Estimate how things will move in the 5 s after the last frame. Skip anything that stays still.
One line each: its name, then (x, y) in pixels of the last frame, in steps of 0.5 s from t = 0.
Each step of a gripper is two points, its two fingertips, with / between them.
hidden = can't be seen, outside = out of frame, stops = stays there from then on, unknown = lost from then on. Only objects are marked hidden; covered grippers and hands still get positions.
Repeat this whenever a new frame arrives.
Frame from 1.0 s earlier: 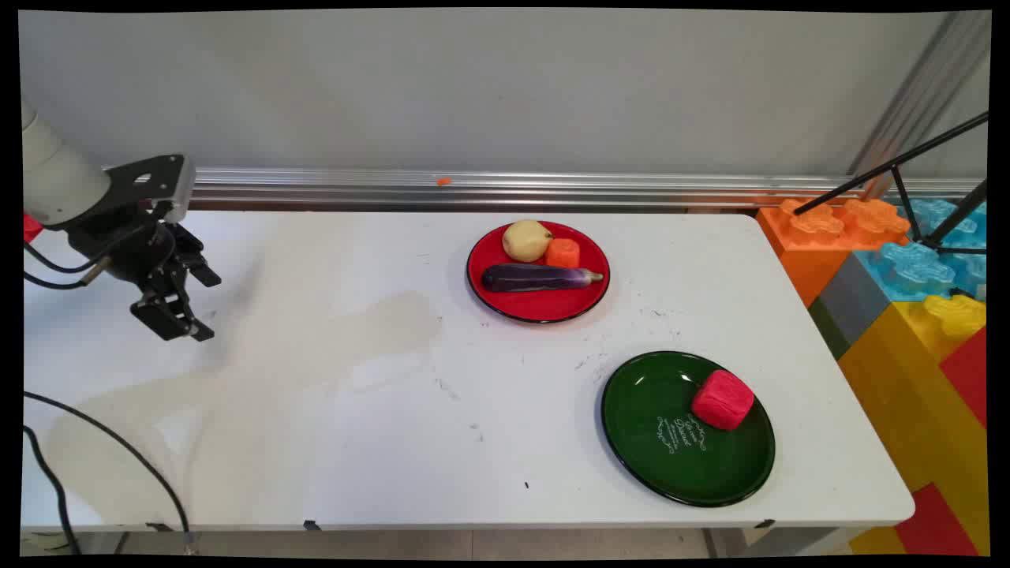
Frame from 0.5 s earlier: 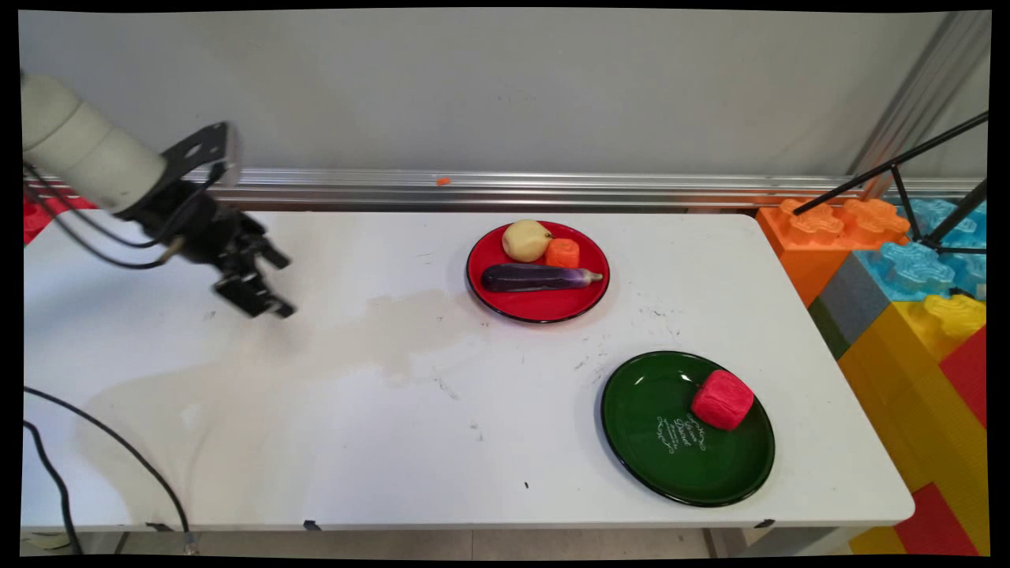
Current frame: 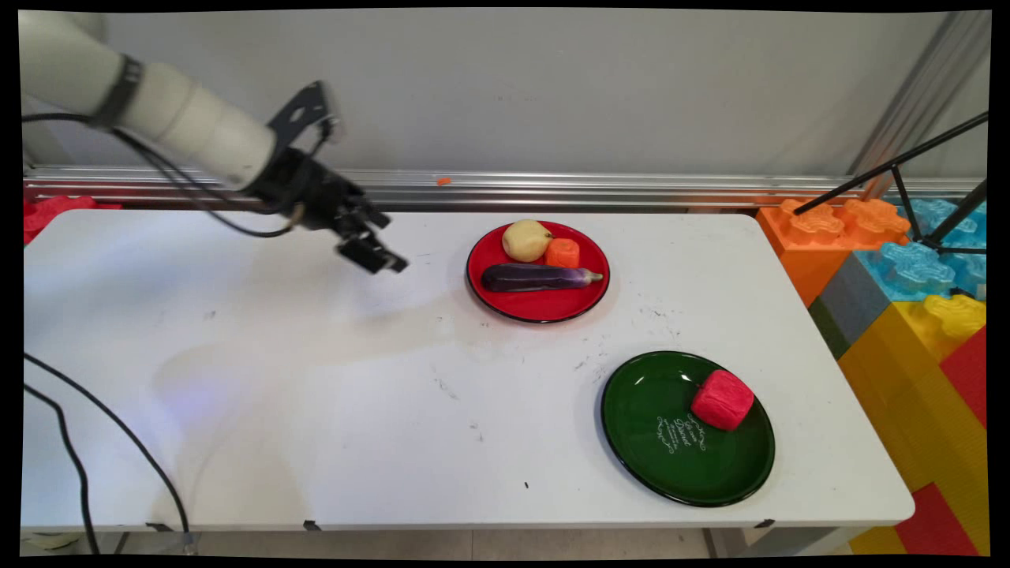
purple eggplant: (537, 278) (537, 278) (537, 278) (537, 278) (539, 277) (537, 279) (530, 285) (523, 290) (513, 311) (503, 333) (492, 355)
black robot gripper: (402, 267)/(387, 222) (463, 269)/(446, 227) (500, 286)/(491, 246) (518, 292)/(511, 256) (526, 290)/(521, 264) (523, 290)/(518, 269) (516, 296)/(511, 274) (509, 301)/(504, 279) (499, 322)/(495, 300) (488, 344)/(486, 322) (478, 366)/(477, 344)

